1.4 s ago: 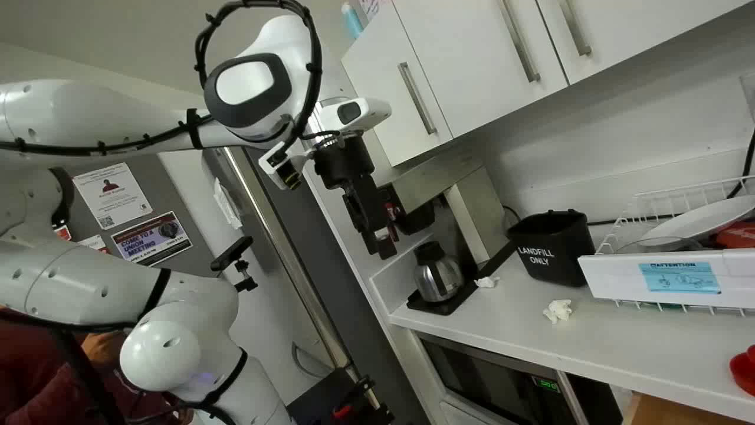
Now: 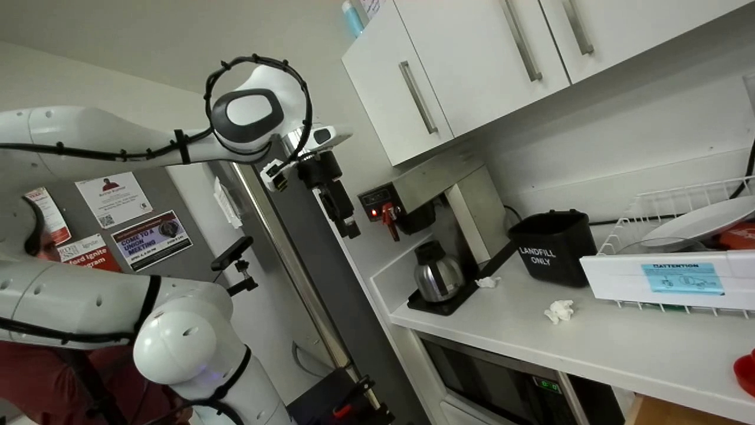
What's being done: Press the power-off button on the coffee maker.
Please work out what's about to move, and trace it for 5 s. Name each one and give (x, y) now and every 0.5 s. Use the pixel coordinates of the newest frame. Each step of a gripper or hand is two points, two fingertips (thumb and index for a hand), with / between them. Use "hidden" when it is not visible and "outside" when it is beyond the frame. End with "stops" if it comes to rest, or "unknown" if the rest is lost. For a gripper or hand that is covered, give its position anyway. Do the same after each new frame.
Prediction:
operator's hand: outside (73, 357)/(85, 360) outside (104, 338)/(116, 342) (113, 348)/(124, 355) (116, 357)/(127, 365) (117, 364)/(129, 370) (117, 362)/(129, 368) (124, 367)/(135, 372) (139, 361)/(151, 368) (145, 358)/(156, 366)
gripper: (357, 236)/(348, 235) (343, 232)/(332, 235) (342, 232)/(328, 232) (337, 219)/(322, 222) (337, 218)/(322, 221) (346, 216)/(337, 217) (350, 218)/(350, 218) (353, 220)/(353, 220) (354, 222)/(354, 222) (360, 219)/(360, 219) (362, 219)/(362, 219)

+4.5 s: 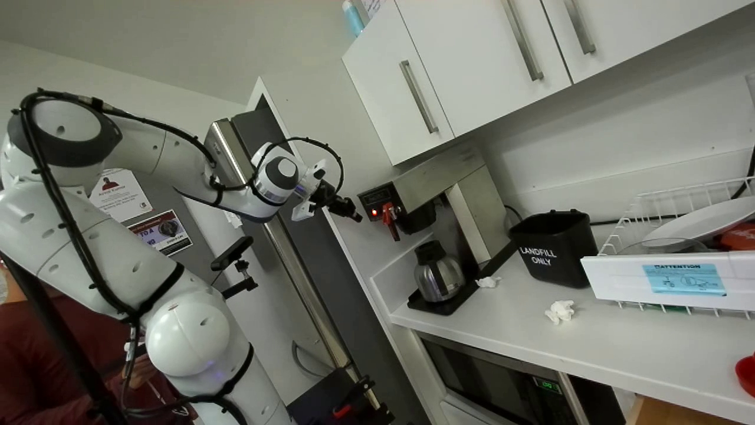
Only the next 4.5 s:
operator's hand: (140, 360)/(152, 367) (145, 358)/(157, 366) (147, 363)/(158, 371) (148, 367)/(160, 374) (150, 369)/(162, 376) (146, 367)/(158, 375) (129, 353)/(142, 362) (108, 340)/(121, 346) (94, 339)/(108, 345) (95, 338)/(109, 344)
gripper: (360, 219)/(360, 219) (363, 219)/(362, 219) (368, 216)/(367, 216) (370, 216)/(370, 216) (373, 215)/(372, 215) (374, 216)/(373, 216) (373, 216)/(373, 216) (358, 216)/(358, 216) (348, 208)/(348, 208) (341, 207)/(341, 207)

